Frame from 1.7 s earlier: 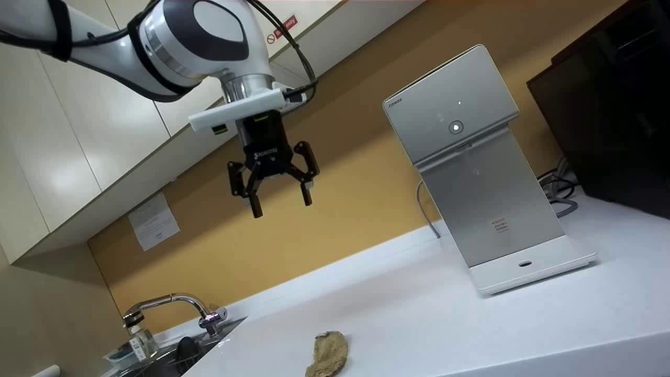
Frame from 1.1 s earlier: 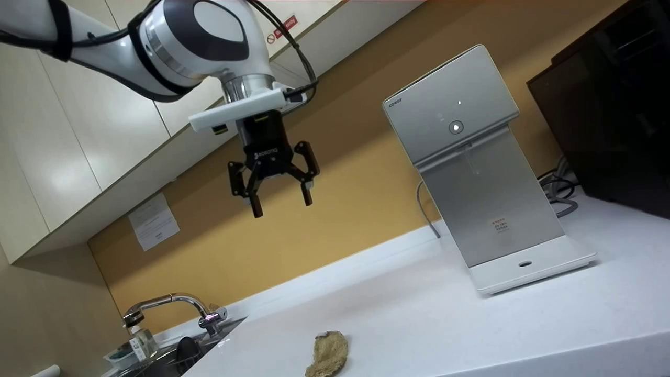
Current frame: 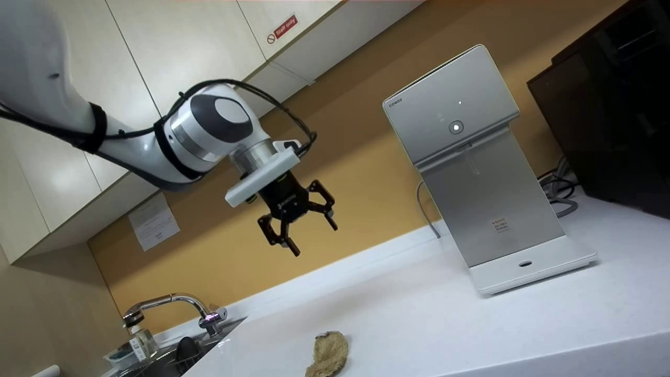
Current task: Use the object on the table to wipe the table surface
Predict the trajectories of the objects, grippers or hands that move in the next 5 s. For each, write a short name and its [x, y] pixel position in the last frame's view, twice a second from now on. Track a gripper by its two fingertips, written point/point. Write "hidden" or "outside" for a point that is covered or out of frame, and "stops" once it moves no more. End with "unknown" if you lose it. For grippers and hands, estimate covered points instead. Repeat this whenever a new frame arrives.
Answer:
tan scrub sponge: [329, 355] [329, 355] [329, 355] [329, 355] [329, 355] [326, 356] [320, 355] [319, 343] [318, 331] [307, 341] [294, 369]
gripper: [335, 229]/[300, 253] [347, 262]/[312, 286] [330, 289]/[291, 308] [330, 301]/[291, 324] [337, 319]/[300, 342] [333, 338]/[310, 352] [324, 346]/[320, 349] [325, 335]/[324, 336] [320, 324]/[319, 325] [308, 336]/[307, 336] [290, 372]/[288, 373]

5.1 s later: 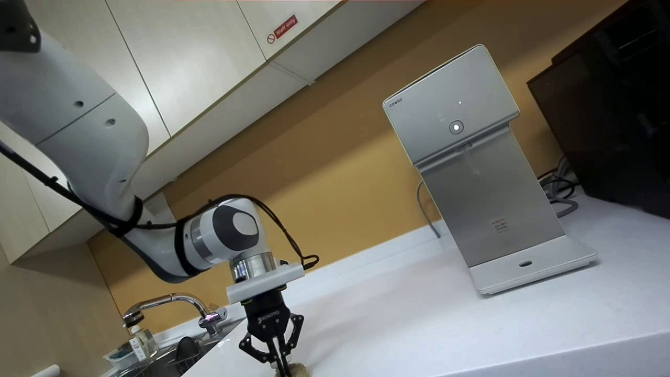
tan scrub sponge: [290, 376] [316, 353] [341, 329] [345, 333] [345, 343] [343, 363] [358, 343] [369, 329] [380, 315] [391, 310] [393, 326]
gripper: outside [306, 363]/[304, 364] [341, 325]/[340, 326] [349, 315]/[348, 316] [343, 338]/[341, 339] [338, 364]/[336, 365] [359, 331]/[358, 332] [372, 309]/[370, 310] [379, 302]/[377, 303] [392, 302]/[391, 303] [393, 317]/[392, 318]

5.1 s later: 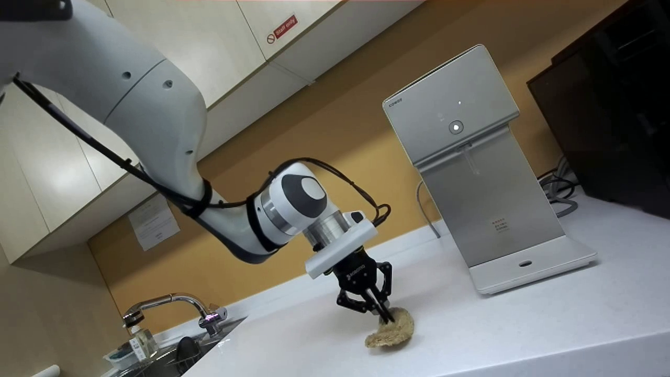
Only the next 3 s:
tan scrub sponge: [393, 329] [379, 359] [343, 368] [316, 368] [305, 361] [319, 346] [328, 337]
gripper: [392, 321]/[390, 322] [379, 350]/[378, 351] [341, 362]/[339, 363] [296, 372]/[294, 374] [309, 351]/[308, 352] [328, 332]/[319, 338] [325, 307]/[298, 326]

